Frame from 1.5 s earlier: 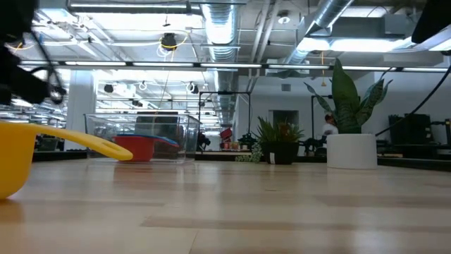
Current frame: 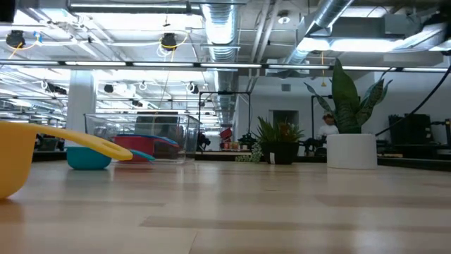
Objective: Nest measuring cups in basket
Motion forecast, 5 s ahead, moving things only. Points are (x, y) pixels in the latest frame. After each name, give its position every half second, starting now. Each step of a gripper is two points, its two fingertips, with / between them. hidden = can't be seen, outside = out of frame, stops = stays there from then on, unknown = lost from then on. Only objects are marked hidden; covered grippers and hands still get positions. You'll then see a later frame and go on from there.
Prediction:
coral measuring cup: hidden hidden hidden hidden hidden (285, 166) (273, 166) (273, 166) (271, 166) (264, 166) (270, 165)
robot's left gripper: outside outside (101, 1)/(101, 1) (98, 1)/(98, 1) (98, 2)/(98, 2) (104, 1)/(104, 1) (111, 0)/(111, 0) (111, 1)/(111, 1) (111, 1)/(111, 1) (111, 1)/(111, 1) (79, 29)/(79, 27)
robot's right gripper: outside outside outside outside outside (394, 79)/(394, 79) outside outside (423, 184)/(423, 184) (330, 97)/(330, 97) outside

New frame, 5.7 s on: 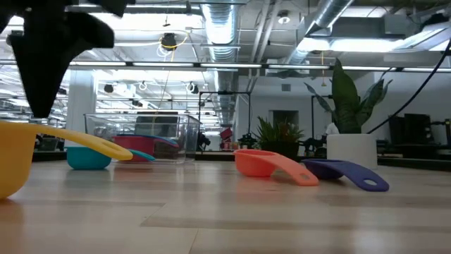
yellow measuring cup: (25, 154) (65, 111) (112, 70) (145, 61) (133, 98) (138, 117) (145, 119) (145, 119) (143, 123) (144, 131) (144, 135)
robot's left gripper: (41, 118)/outside (25, 179)/outside (151, 71)/(151, 71) (145, 65)/(145, 65) (138, 110)/(138, 110) (144, 126)/(144, 126) (150, 125)/(150, 125) (153, 117)/(153, 117) (141, 137)/(141, 137) (145, 138)/(144, 138) (153, 118)/(152, 118)
robot's right gripper: outside outside outside outside (425, 85)/(425, 86) (403, 91)/(403, 91) (401, 91)/(401, 91) (401, 91)/(401, 91) (398, 90)/(399, 91) stops

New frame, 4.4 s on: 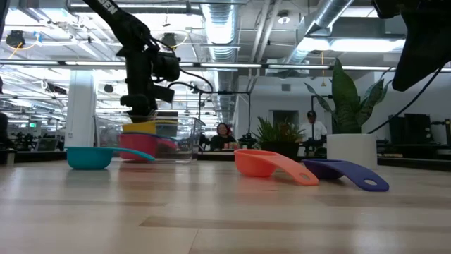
yellow measuring cup: (144, 131) (144, 134) (144, 138) (143, 141) (140, 142) (138, 142) (138, 142) (138, 142) (144, 142) (149, 142) (151, 142)
robot's left gripper: (144, 138)/(143, 138) (151, 124)/(149, 124) (172, 122)/(172, 122) (166, 143)/(166, 143) (160, 140)/(160, 140) (168, 119)/(168, 119) (145, 120)/(145, 120) (128, 133)/(128, 133) (146, 144)/(146, 144) (147, 141)/(147, 141) (149, 131)/(149, 131)

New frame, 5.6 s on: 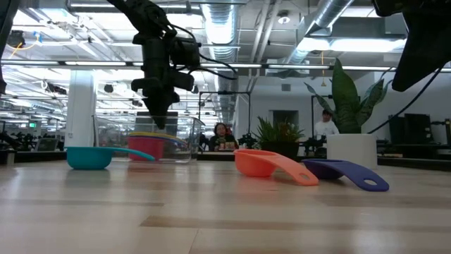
robot's left gripper: (161, 129)/(161, 129) (164, 137)/(164, 137) (176, 141)/(176, 141) (179, 130)/(179, 130) (156, 131)/(156, 131) (144, 143)/(144, 143) (128, 138)/(128, 138) (153, 126)/(153, 126) (159, 130)/(159, 130) (160, 129)/(160, 129) (157, 135)/(157, 135)

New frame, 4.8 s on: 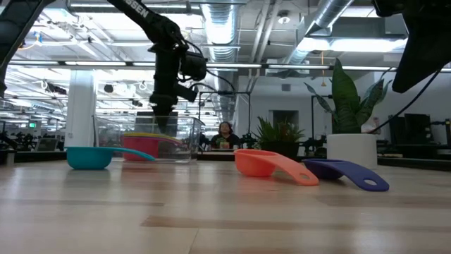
green measuring cup: hidden hidden hidden hidden hidden hidden hidden (44, 159) (165, 156) (197, 156) (198, 157)
robot's left gripper: (162, 132)/(162, 132) (158, 138)/(158, 138) (163, 139)/(163, 139) (146, 102)/(146, 102) (79, 66)/(79, 66) outside outside outside (155, 95)/(155, 95) (89, 77)/(89, 77) (86, 59)/(86, 59)
robot's right gripper: (397, 91)/(398, 92) (396, 90)/(396, 91) (396, 90)/(396, 91) (395, 90)/(396, 91) (392, 90)/(393, 91) (391, 93)/(391, 94) (390, 102)/(390, 102) (388, 99)/(388, 100) (382, 95)/(382, 97) (258, 56)/(259, 58) (200, 39)/(200, 41)

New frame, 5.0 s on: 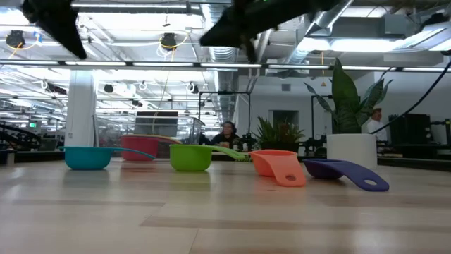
green measuring cup: (198, 157) (198, 157) (198, 157) (198, 157) (142, 155) (132, 155) (132, 156) (133, 156) (137, 157) stops
robot's left gripper: (86, 59)/(86, 59) (112, 59)/(112, 59) (123, 59)/(123, 59) (123, 64)/(123, 64) (123, 66)/(123, 66) (119, 67)/(119, 67) (76, 114)/(76, 114) (70, 156)/(70, 156) (99, 129)/(99, 129) (58, 107)/(58, 107) (33, 54)/(33, 54)
robot's right gripper: (200, 39)/(200, 41) (198, 83)/(198, 84) (190, 108)/(194, 112) (187, 135)/(201, 145) (189, 155)/(204, 164) (152, 123)/(166, 139) (150, 76)/(160, 98) (205, 23)/(205, 48) (239, 42)/(236, 63) (205, 77)/(207, 89) (128, 30)/(134, 41)

